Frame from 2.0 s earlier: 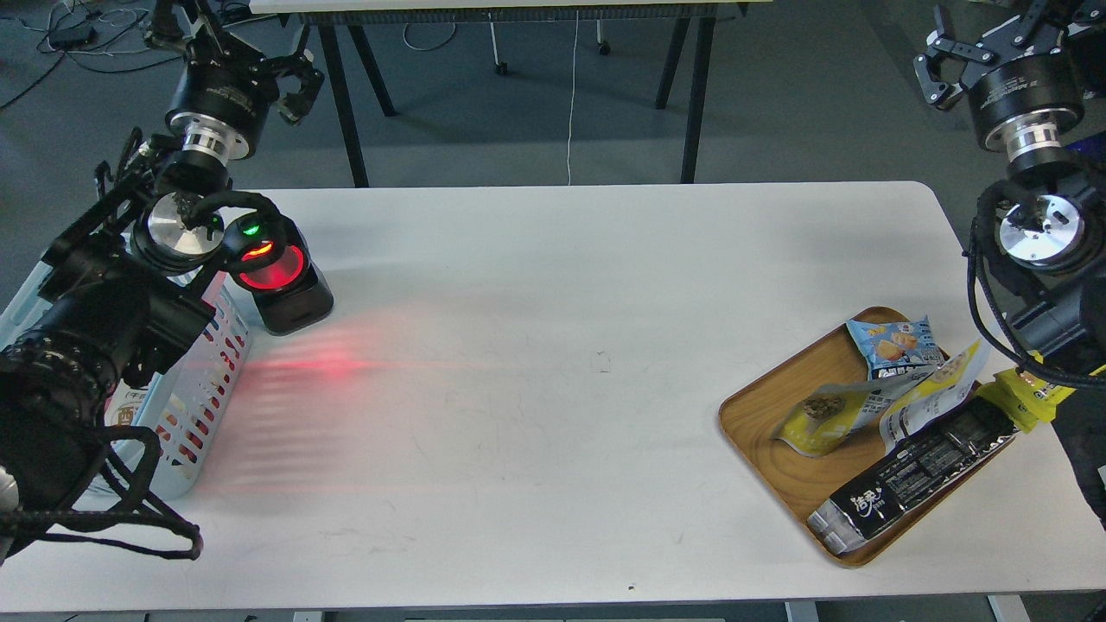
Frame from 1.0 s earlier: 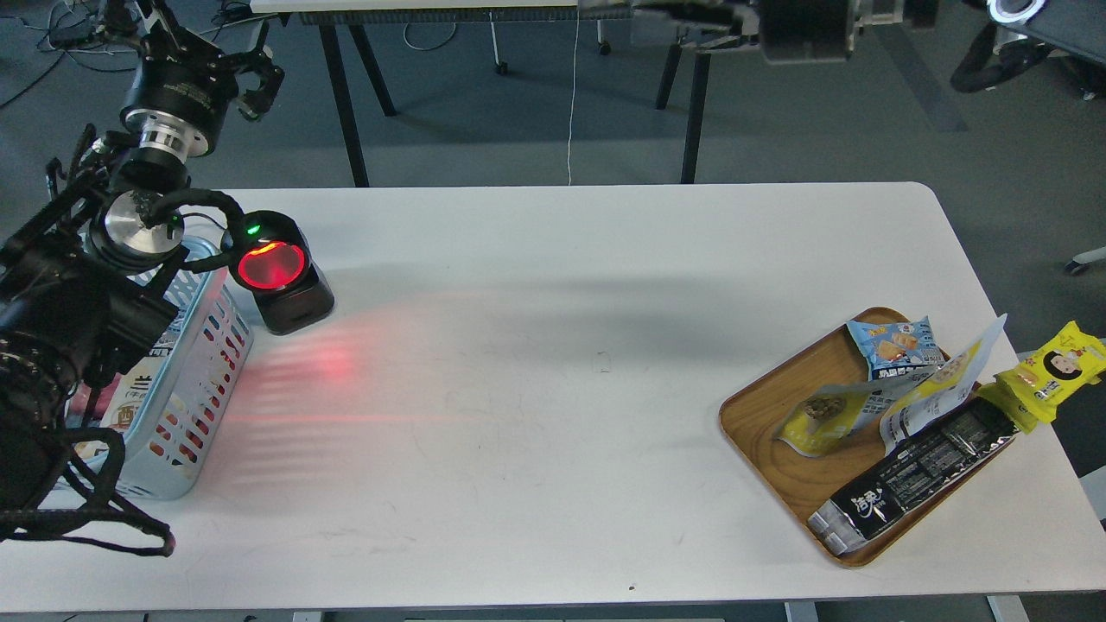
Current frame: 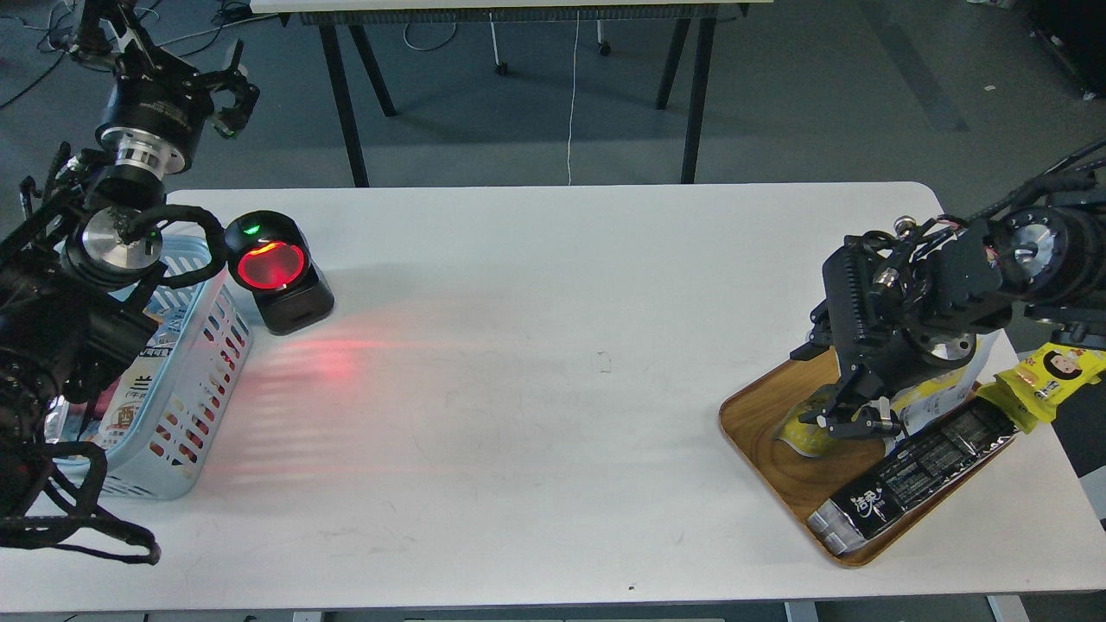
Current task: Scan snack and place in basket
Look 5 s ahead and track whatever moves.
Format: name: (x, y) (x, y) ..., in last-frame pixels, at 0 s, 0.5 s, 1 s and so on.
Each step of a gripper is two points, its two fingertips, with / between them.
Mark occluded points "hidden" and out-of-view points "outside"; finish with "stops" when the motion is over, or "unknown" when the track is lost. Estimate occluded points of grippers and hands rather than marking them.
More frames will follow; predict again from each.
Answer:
yellow and white snack pouch: (838, 413) (843, 408) (845, 384) (675, 303) (601, 334) (546, 358) stops
robot's left gripper: outside/(248, 52) outside/(247, 54) outside/(247, 53) outside/(245, 51) outside/(241, 52) outside/(237, 52) outside/(220, 42) outside outside (597, 261)/(559, 191) (579, 341)/(551, 287)
robot's right gripper: (799, 414)/(793, 359) (818, 397)/(817, 387) (828, 356)/(828, 356) (676, 269)/(676, 269) (549, 304)/(549, 304) (535, 346)/(533, 320) (473, 304)/(485, 224) (541, 64)/(587, 71) outside (969, 7)/(896, 78) (973, 23)/(901, 93)

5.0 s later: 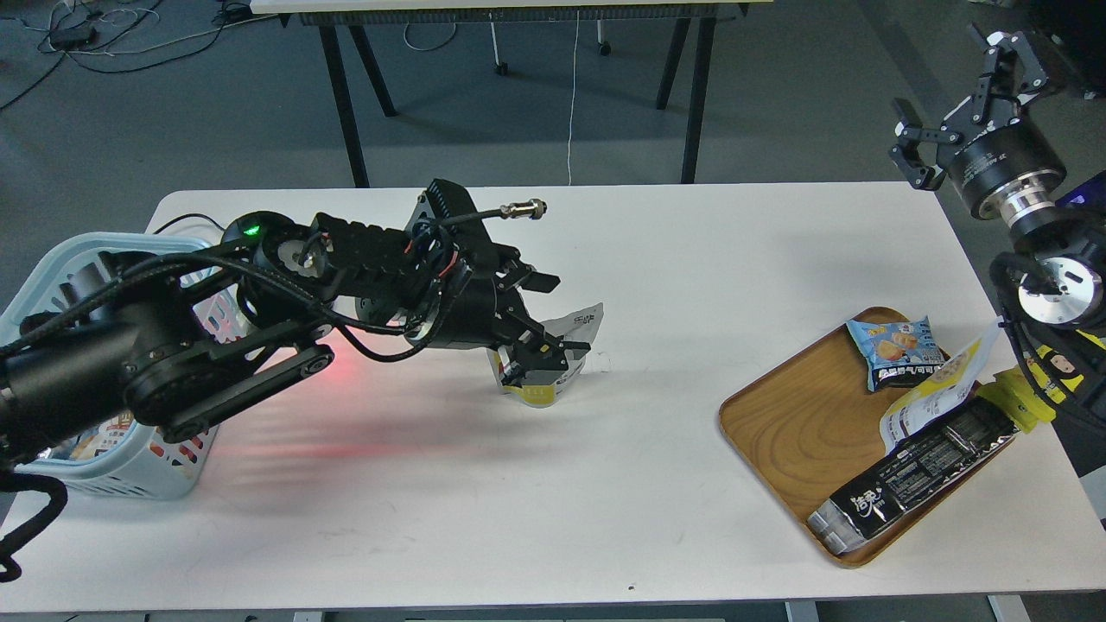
yellow and white snack pouch: (543, 356) (545, 355) (528, 330) (357, 304) (332, 312) (333, 308) (333, 304) (335, 298) (251, 199) (85, 182) (133, 310)
robot's left gripper: (579, 342)/(551, 290) (545, 323)/(542, 318) (526, 299)/(526, 299) (337, 282)/(337, 282) (315, 280)/(315, 280) (321, 264)/(321, 264) (319, 275)/(319, 275) (317, 271)/(317, 271) (221, 163)/(221, 163) (46, 153)/(46, 153) (117, 261)/(49, 214)
robot's right gripper: (973, 23)/(901, 93) (973, 14)/(899, 83) (985, 7)/(909, 77) (989, 4)/(912, 75) (989, 6)/(912, 76) outside/(921, 65) outside/(928, 47) outside/(928, 45) outside/(932, 41) outside/(931, 40) outside/(953, 38)

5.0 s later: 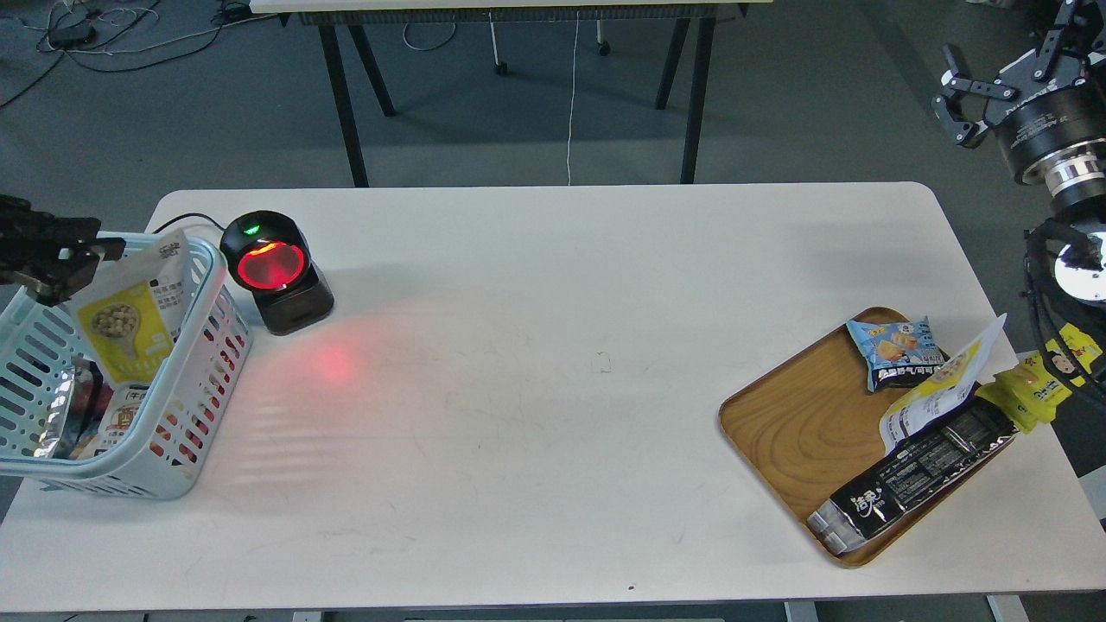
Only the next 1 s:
robot's left gripper: (113, 264)/(48, 217) (155, 23)/(107, 40) outside
robot's right gripper: outside/(953, 37) outside outside

